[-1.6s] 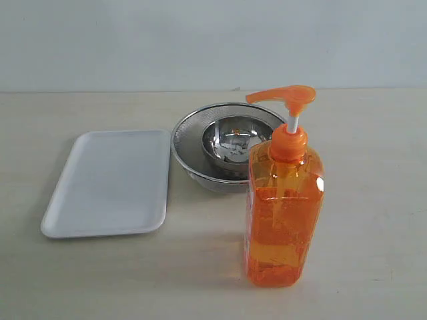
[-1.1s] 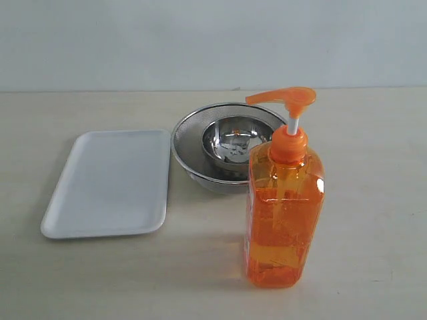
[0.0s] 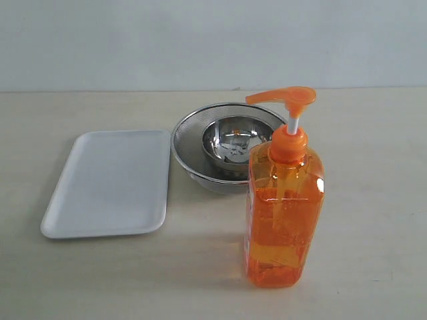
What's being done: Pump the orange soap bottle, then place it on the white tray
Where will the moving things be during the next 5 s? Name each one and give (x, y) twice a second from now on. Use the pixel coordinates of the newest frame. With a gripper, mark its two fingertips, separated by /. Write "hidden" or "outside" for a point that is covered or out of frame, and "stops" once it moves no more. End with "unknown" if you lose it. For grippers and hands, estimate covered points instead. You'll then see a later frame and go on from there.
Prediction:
robot's right gripper: outside outside outside outside outside outside outside outside outside outside (342, 110)/(342, 110)

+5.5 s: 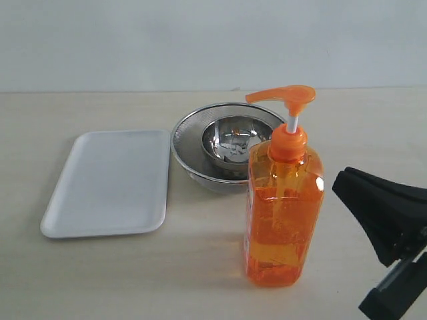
orange soap pump bottle: (284, 201) (284, 201) (284, 201) (284, 201) (285, 198) (289, 195) (295, 191) (317, 189) (339, 188) (354, 186) (367, 168)
robot's right gripper: (336, 176)/(336, 176) (284, 243)/(345, 192) (259, 246)/(325, 205) (243, 225)/(311, 191) (255, 209)/(307, 188) (255, 209)/(304, 188) (270, 201)/(320, 182) (285, 194)/(335, 178) (315, 189)/(367, 175) (329, 177)/(383, 165) (342, 155)/(399, 145)

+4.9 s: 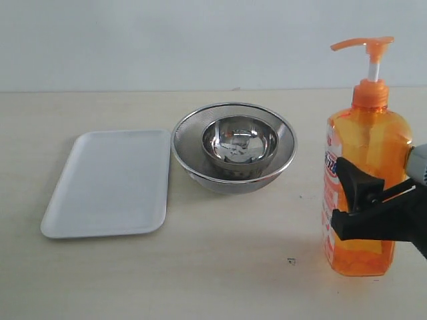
orange soap pump bottle: (366, 175) (370, 137) (388, 163) (389, 162) (389, 162) (389, 162) (389, 162) (389, 162) (389, 162) (389, 162) (385, 156)
robot's right gripper: (341, 160)/(397, 150) (347, 111)/(406, 101) (373, 67)/(373, 67) (336, 103)/(420, 90) (329, 117)/(408, 108) (321, 173)/(395, 154) (328, 192)/(401, 177) (365, 181)/outside (368, 162)/outside (358, 167)/(426, 170) (367, 160)/(421, 164)

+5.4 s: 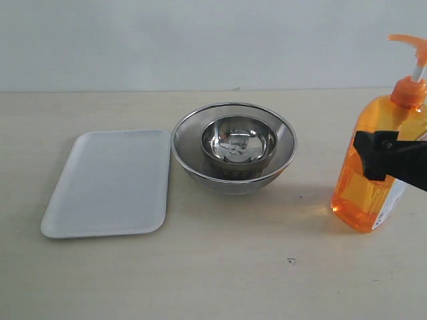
orange soap pump bottle: (382, 151) (382, 145) (382, 142) (380, 141) (367, 137) (353, 131) (345, 125) (337, 118) (333, 116) (326, 119) (322, 121)
robot's right gripper: (359, 135)/outside (353, 136)/(422, 138) (354, 133)/(423, 135) (344, 115)/(414, 118) (351, 119)/(401, 116) (333, 115)/(379, 105) (328, 111)/(372, 95) (319, 107)/(362, 94) (320, 109)/(362, 92) (318, 112)/(359, 92) (301, 122)/(339, 97)

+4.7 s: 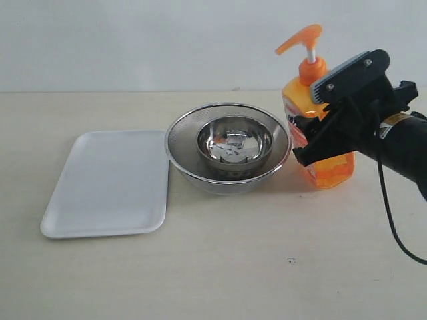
robot's left gripper: outside outside outside outside outside outside outside outside (39, 33)/(41, 31) outside (254, 5)/(257, 5)
robot's right gripper: (300, 120)/(337, 95) (306, 119)/(344, 96) (307, 113)/(346, 92) (306, 114)/(345, 92) (306, 114)/(344, 92) (306, 115)/(345, 91) (308, 114)/(347, 90) (308, 114)/(347, 91) (308, 113)/(347, 90) (307, 113)/(345, 90) (306, 112)/(344, 89)

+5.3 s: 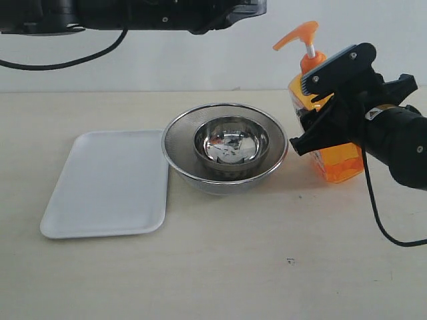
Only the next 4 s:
robot's left gripper: (264, 4)/(266, 3) (299, 2)/(302, 1) (300, 11)/(303, 11) (303, 21)/(306, 21) (295, 34)/(297, 34) (283, 62)/(286, 62) (277, 52)/(280, 52) (280, 51)/(283, 51) (276, 20)/(279, 20)

